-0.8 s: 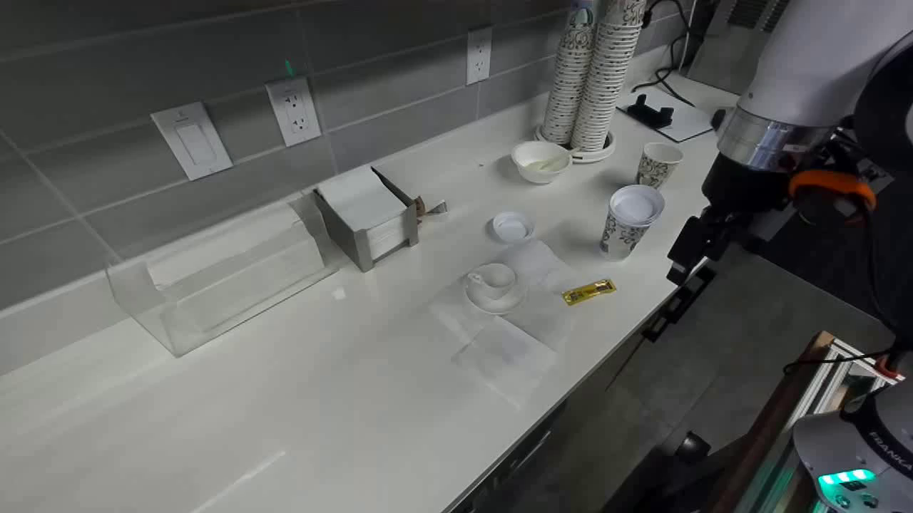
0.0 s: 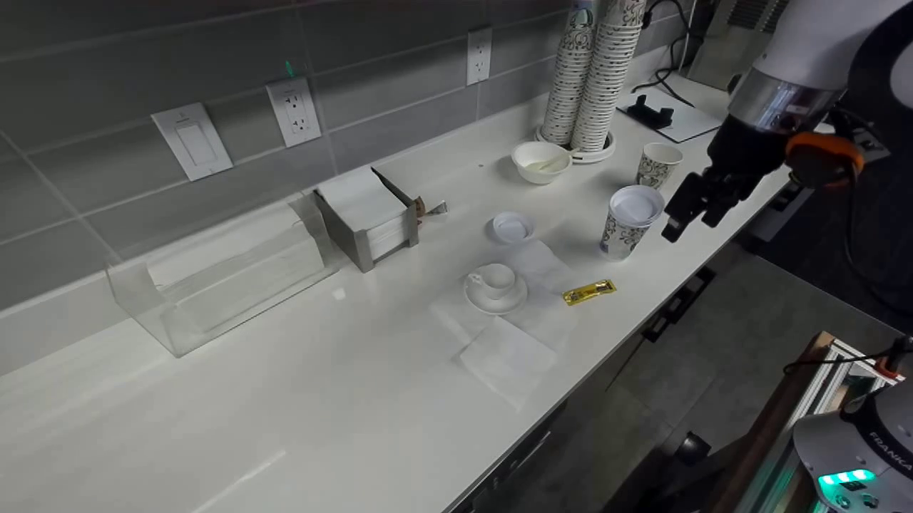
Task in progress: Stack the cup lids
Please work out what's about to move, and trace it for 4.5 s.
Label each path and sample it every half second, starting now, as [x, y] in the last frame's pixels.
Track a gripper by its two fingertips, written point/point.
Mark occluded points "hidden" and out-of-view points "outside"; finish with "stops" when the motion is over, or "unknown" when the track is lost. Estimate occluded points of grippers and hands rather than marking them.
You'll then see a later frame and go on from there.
white plastic cup lid: [636, 204] [636, 204] [636, 204] [636, 204] [636, 201] [642, 172] [607, 182] [574, 208] [545, 205] [530, 204]
gripper: [707, 222]/[670, 236] [705, 173]/[664, 176] [689, 196]/[653, 197] [671, 198]/[646, 198] [656, 200]/[653, 200] [660, 174]/[659, 174] [634, 167]/[633, 166] [589, 216]/[587, 216] [560, 205]/[559, 205] [549, 211]/[548, 211]

